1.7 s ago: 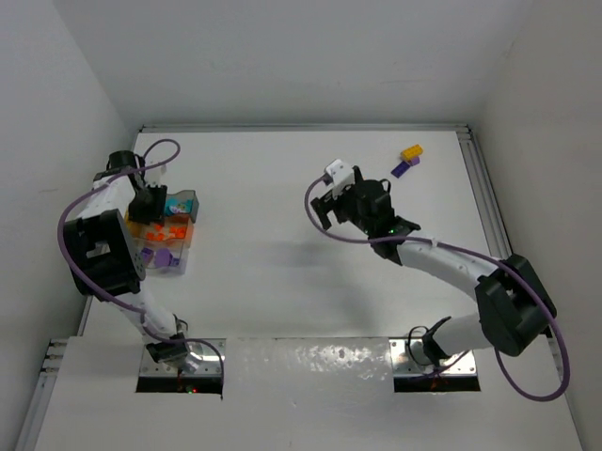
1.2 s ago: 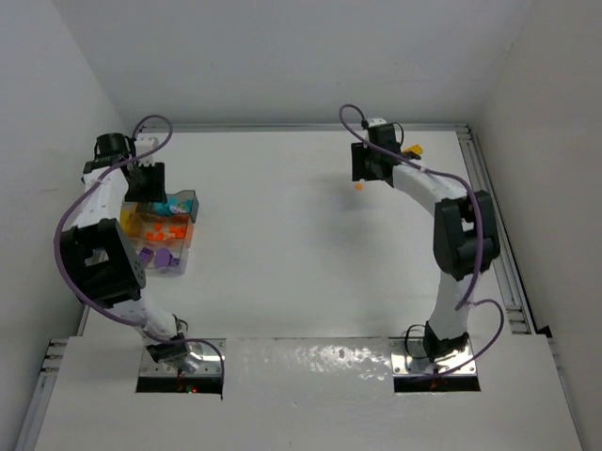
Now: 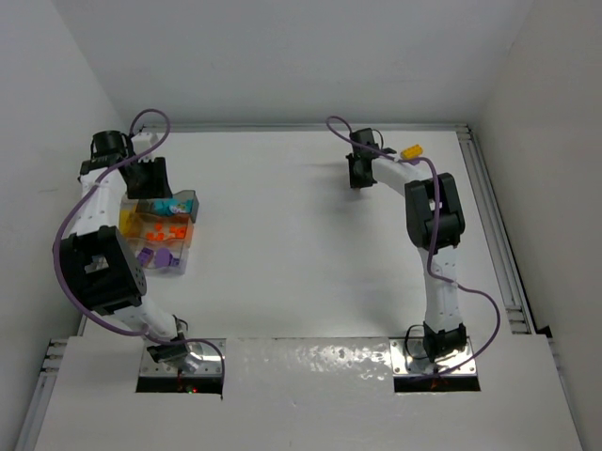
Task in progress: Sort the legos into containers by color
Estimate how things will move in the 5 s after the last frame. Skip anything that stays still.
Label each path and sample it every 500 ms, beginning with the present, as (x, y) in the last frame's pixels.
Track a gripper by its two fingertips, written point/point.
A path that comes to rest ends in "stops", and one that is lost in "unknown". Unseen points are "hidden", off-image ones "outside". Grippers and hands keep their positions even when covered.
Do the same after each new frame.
robot's left gripper: (156, 195)/(170, 195) (183, 182)/(195, 183) (261, 194)/(271, 201) (262, 195)/(271, 199) (269, 195)/(272, 197) (273, 197)/(275, 198) (273, 198)/(273, 198) (155, 179)/(156, 179) (113, 214)/(114, 214) (113, 212)/(127, 208) (136, 182)/(149, 180)
robot's right gripper: (358, 185)/(361, 185) (361, 194)/(364, 193) (287, 199)/(289, 197) (275, 197)/(276, 195) (273, 199)/(275, 197) (274, 200)/(275, 197) (272, 203)/(282, 186) (292, 215)/(312, 189) (295, 218)/(315, 193) (318, 198)/(330, 188) (394, 150)/(417, 160)

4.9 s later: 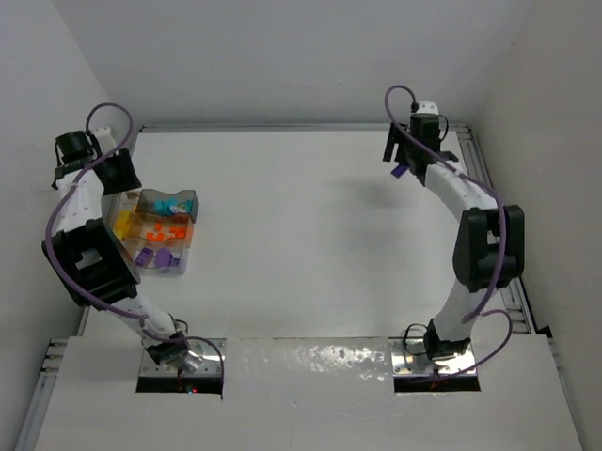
long dark purple lego: (400, 169) hidden hidden hidden hidden (272, 203) (248, 199) (191, 200) (159, 218) (165, 255) (168, 256)
robot's left gripper: (125, 187)/(139, 184) (139, 184)/(152, 181) (141, 183)/(154, 181) (141, 181)/(154, 178) (179, 169)/(191, 170) (240, 187)/(250, 191) (251, 195)/(253, 195) (219, 178)/(220, 178) (153, 229)/(155, 229) (164, 249)/(165, 249) (156, 241)/(168, 242)
robot's right gripper: (390, 151)/(414, 155) (395, 151)/(412, 165) (399, 171)/(411, 182) (405, 175)/(408, 178) (367, 194)/(373, 194) (274, 206)/(278, 201) (259, 203)/(263, 198) (253, 206)/(276, 182) (268, 210)/(292, 189) (273, 212)/(298, 191) (274, 209)/(300, 188)

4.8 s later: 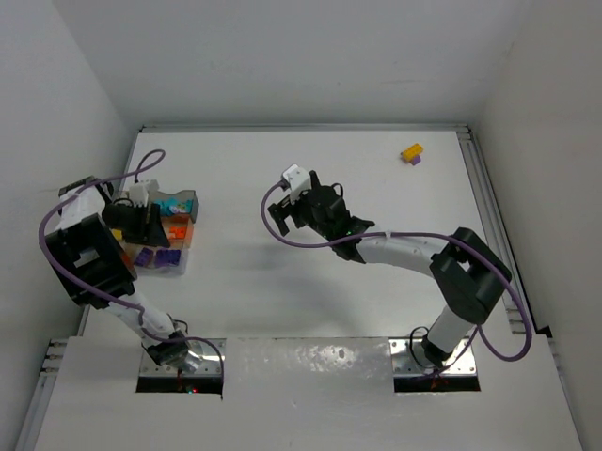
small light purple lego: (414, 161) (414, 161) (414, 161) hidden hidden hidden hidden hidden (253, 180) (242, 188) (234, 190)
yellow lego: (411, 151) (411, 151) (411, 151) hidden hidden hidden hidden hidden (262, 177) (251, 183) (244, 185)
robot's left gripper: (159, 244)/(169, 244) (153, 234)/(165, 235) (150, 213)/(163, 214) (152, 213)/(165, 213) (153, 214)/(166, 214) (153, 213)/(166, 212) (154, 213)/(167, 212) (179, 200)/(192, 205) (212, 169)/(223, 194) (229, 182)/(234, 210) (234, 181)/(241, 197)
robot's right gripper: (273, 211)/(298, 190) (287, 199)/(313, 182) (392, 126)/(418, 138) (408, 133)/(424, 150) (408, 148)/(421, 163) (411, 145)/(419, 154) (413, 148)/(418, 153) (384, 154)/(391, 158) (264, 176)/(269, 177) (252, 185)/(257, 187) (243, 187)/(248, 188)

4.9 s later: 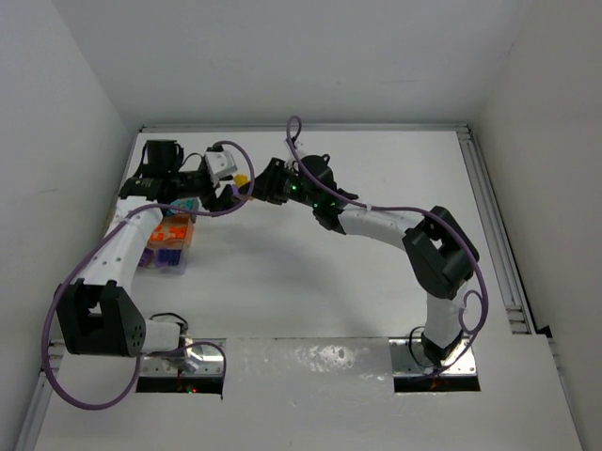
small light purple lego: (234, 190) (234, 189) hidden (148, 249) (145, 252) (146, 254) stops
yellow lego: (244, 185) (244, 184) (272, 182) (288, 176) (283, 172) (280, 171) (276, 173) (262, 184) (248, 196) (238, 202) hidden
robot's left gripper: (233, 180)/(241, 200) (235, 186)/(238, 194) (183, 197)/(189, 201) (144, 231)/(152, 232) (142, 241)/(150, 241) (128, 245)/(152, 243) (135, 221)/(158, 222) (227, 198)/(231, 222) (227, 188)/(229, 214) (229, 185)/(230, 208) (230, 199)/(230, 206)
robot's right gripper: (244, 187)/(249, 188) (243, 186)/(249, 187) (287, 178)/(293, 181) (287, 178)/(293, 180) (280, 175)/(287, 176) (278, 173)/(285, 174) (277, 175)/(284, 174) (248, 196)/(252, 191) (246, 199)/(251, 198) (230, 206)/(235, 204) (230, 204)/(235, 203)

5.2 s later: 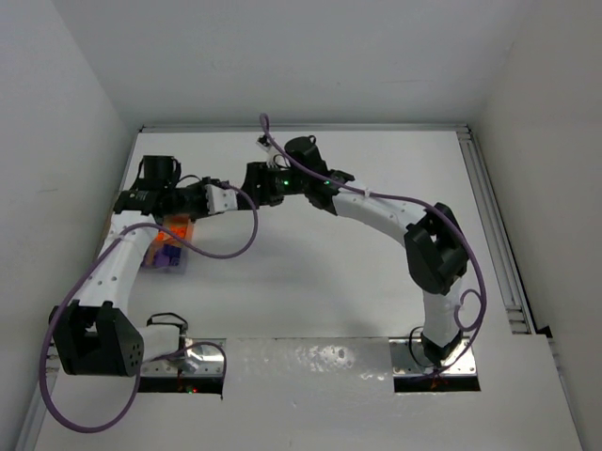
yellow lego: hidden (142, 197) (126, 214) (126, 220) (127, 219) (127, 219) (127, 219) (127, 219) hidden (127, 219) (127, 219)
robot's left gripper: (223, 197)/(224, 204) (137, 213)/(142, 214) (116, 222)/(122, 221) (108, 218)/(133, 216) (131, 169)/(157, 177) (238, 217)/(256, 241) (231, 230)/(250, 257) (231, 225)/(252, 251) (194, 173)/(227, 194) outside/(78, 51) (58, 99)/(120, 97)
robot's right gripper: (234, 204)/(249, 201) (299, 173)/(324, 180) (295, 173)/(321, 177) (297, 176)/(324, 178) (351, 173)/(381, 180) (428, 205)/(459, 220) (438, 216)/(469, 234) (434, 210)/(465, 229) (434, 206)/(464, 224) (426, 201)/(457, 219) (426, 198)/(456, 215)

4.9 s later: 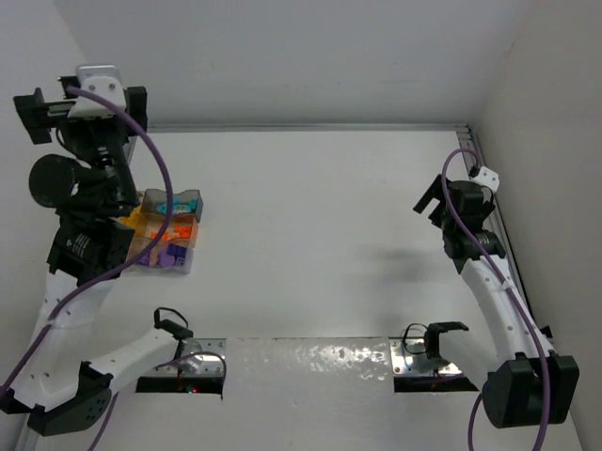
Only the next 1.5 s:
robot's left gripper: (44, 88)/(110, 84) outside/(45, 118) outside/(17, 123) outside/(17, 131)

